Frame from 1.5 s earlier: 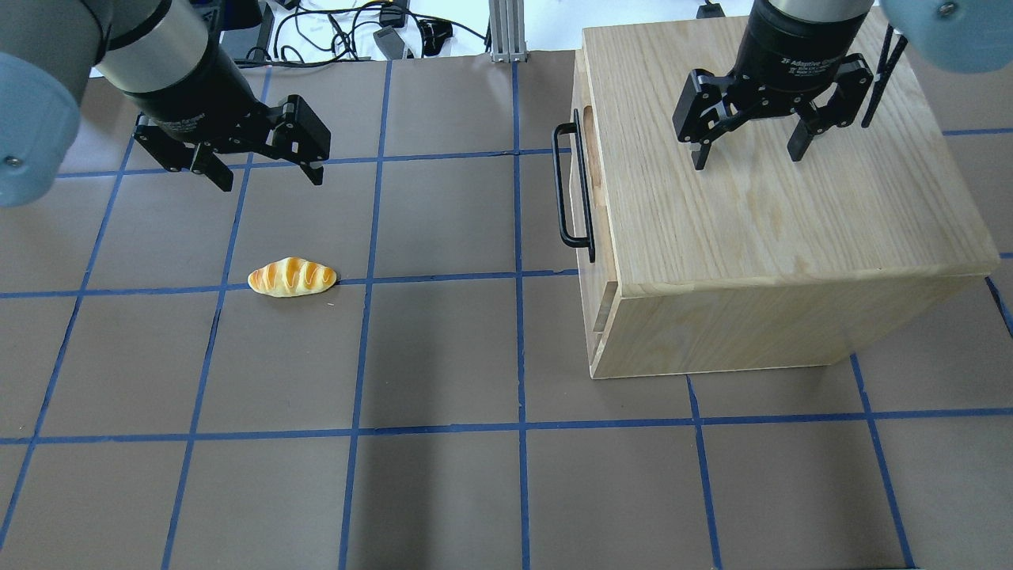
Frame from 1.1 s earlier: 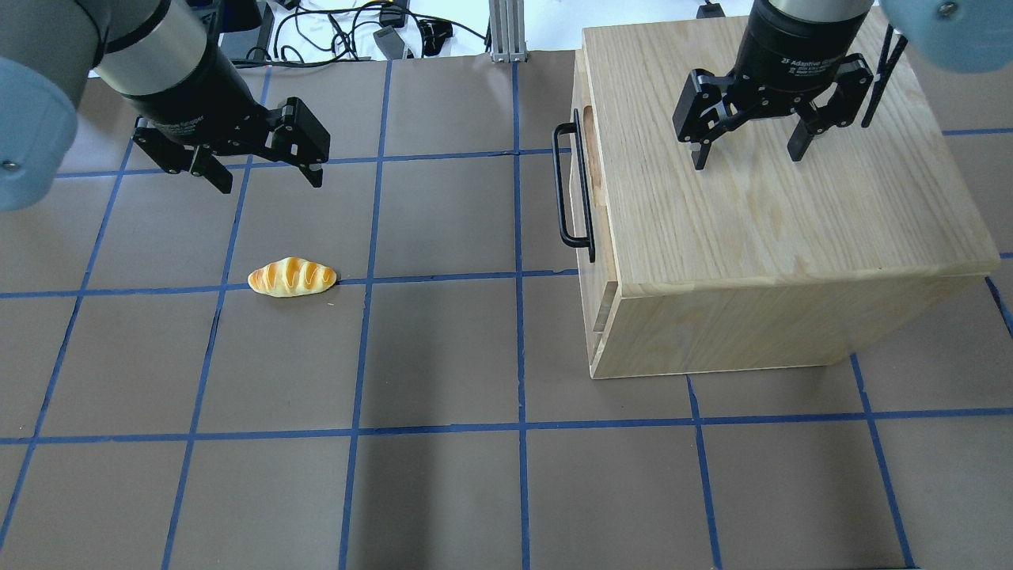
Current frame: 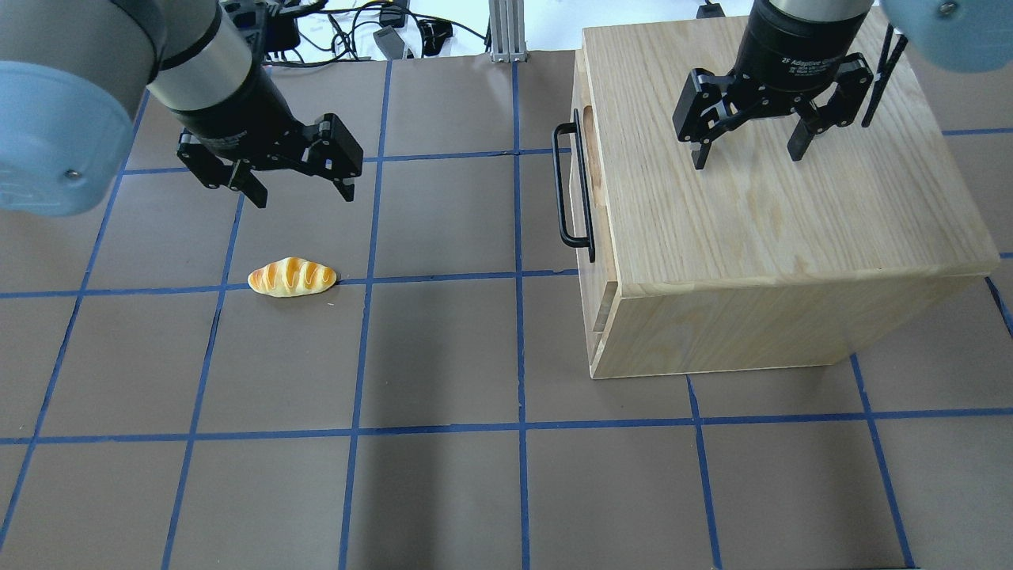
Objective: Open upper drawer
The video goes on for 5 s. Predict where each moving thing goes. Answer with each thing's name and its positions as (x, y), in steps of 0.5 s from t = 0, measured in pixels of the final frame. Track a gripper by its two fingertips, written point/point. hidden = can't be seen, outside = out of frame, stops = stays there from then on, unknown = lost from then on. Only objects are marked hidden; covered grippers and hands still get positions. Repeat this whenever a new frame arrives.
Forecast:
wooden upper drawer with black handle: (701, 187) (701, 187) (701, 187) (701, 187) (692, 187) (635, 190) (589, 192) (543, 194) (497, 196) stops
left gripper: (261, 206)/(350, 199) (366, 206)/(448, 194) (455, 204)/(533, 188) (492, 208)/(566, 190) (491, 209)/(562, 196) (433, 205)/(503, 190) (375, 201)/(447, 187) (318, 198)/(392, 185) (261, 195)/(337, 182) (238, 192)/(321, 181) (215, 189)/(304, 181)

